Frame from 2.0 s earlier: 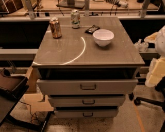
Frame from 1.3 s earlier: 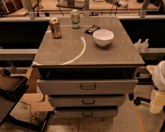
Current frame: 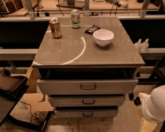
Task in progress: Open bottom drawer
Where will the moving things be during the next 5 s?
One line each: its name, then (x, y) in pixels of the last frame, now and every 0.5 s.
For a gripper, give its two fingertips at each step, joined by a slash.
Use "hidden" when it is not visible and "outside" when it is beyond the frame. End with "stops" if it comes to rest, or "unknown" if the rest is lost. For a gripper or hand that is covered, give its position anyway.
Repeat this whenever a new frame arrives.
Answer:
white robot gripper with yellow fingers: (139, 94)/(143, 131) (125, 104)/(131, 131) (115, 112)/(122, 131) (113, 114)/(119, 131) (114, 114)/(119, 131) (111, 115)/(117, 131) (106, 115)/(112, 131) (102, 114)/(106, 131) (97, 114)/(101, 131) (94, 114)/(97, 131) (92, 114)/(95, 131)

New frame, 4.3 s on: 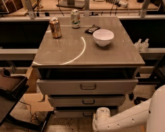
white robot gripper with yellow fingers: (94, 114)/(98, 131) (92, 114)/(96, 131) (89, 115)/(93, 131) (89, 114)/(92, 131) (88, 114)/(91, 131) (89, 113)/(91, 131) (90, 113)/(92, 131) (90, 113)/(93, 131) (90, 113)/(92, 131) (89, 114)/(90, 131) (88, 115)/(89, 130)

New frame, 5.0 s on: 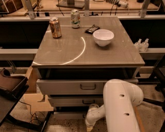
gray drawer with black handle: (86, 113) (87, 115) (87, 116) (87, 116) (87, 117) (87, 117) (87, 117) (87, 118) (87, 118) stops
white robot gripper with yellow fingers: (88, 115)/(89, 130) (88, 119)/(88, 126) (88, 121)/(88, 125) (89, 122)/(89, 126) (89, 123)/(89, 127) (89, 124)/(89, 128) (89, 125)/(90, 129) (89, 126)/(90, 129) (89, 127)/(90, 130) (90, 128)/(90, 131) (91, 130)/(92, 131)

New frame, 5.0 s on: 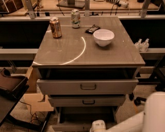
white robot gripper with yellow fingers: (91, 130)/(92, 131) outside outside (100, 128)/(101, 131) (101, 123)/(102, 126) (103, 120)/(104, 124) (102, 120)/(103, 123) (101, 118)/(101, 121) (100, 117)/(101, 120) (101, 116)/(101, 120) (102, 118)/(103, 121)

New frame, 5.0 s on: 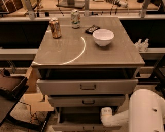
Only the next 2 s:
gray drawer with black handle: (87, 119) (87, 121) (87, 122) stops
white robot gripper with yellow fingers: (102, 118)/(103, 121) (105, 121)/(105, 124) (105, 123)/(106, 126) (108, 127)/(109, 130) (109, 129)/(110, 131)

